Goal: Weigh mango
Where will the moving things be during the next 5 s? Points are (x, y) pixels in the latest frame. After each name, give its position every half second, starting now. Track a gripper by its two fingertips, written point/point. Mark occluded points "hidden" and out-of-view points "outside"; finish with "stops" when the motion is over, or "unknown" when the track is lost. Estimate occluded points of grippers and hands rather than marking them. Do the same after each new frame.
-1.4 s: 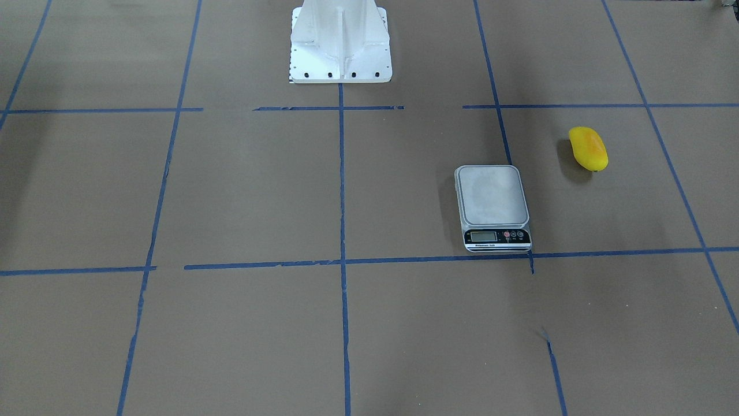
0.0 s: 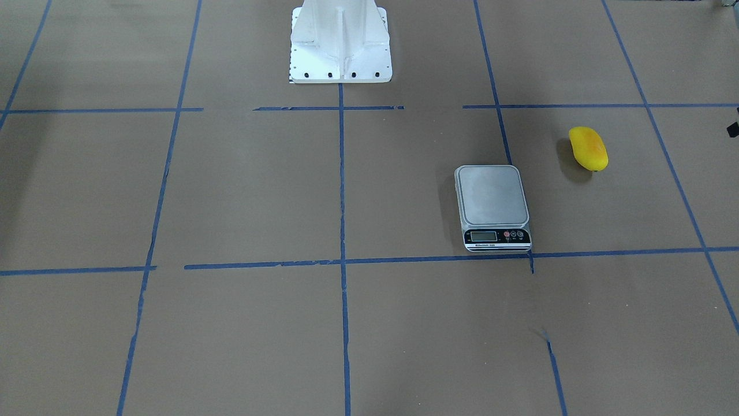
yellow mango: (589, 149) (589, 149) (588, 149) (586, 148) (582, 148) (549, 163) (527, 183) (508, 198) (502, 196) stops
robot's left gripper: outside/(704, 139) (659, 150)/(623, 152) (610, 156)/(576, 159) (601, 160)/(568, 163) (589, 159)/(566, 160) (559, 176)/(534, 177) (530, 201)/(504, 202) (518, 211)/(491, 212) (508, 207)/(482, 208) (516, 203)/(477, 204) (624, 210)/(578, 206)

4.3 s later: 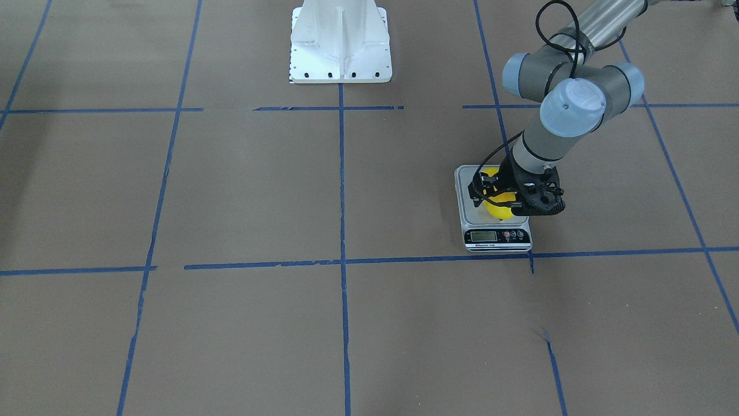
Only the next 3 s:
robot's left gripper: (511, 205)/(477, 205) (575, 210)/(531, 207) outside/(705, 176) outside outside outside outside

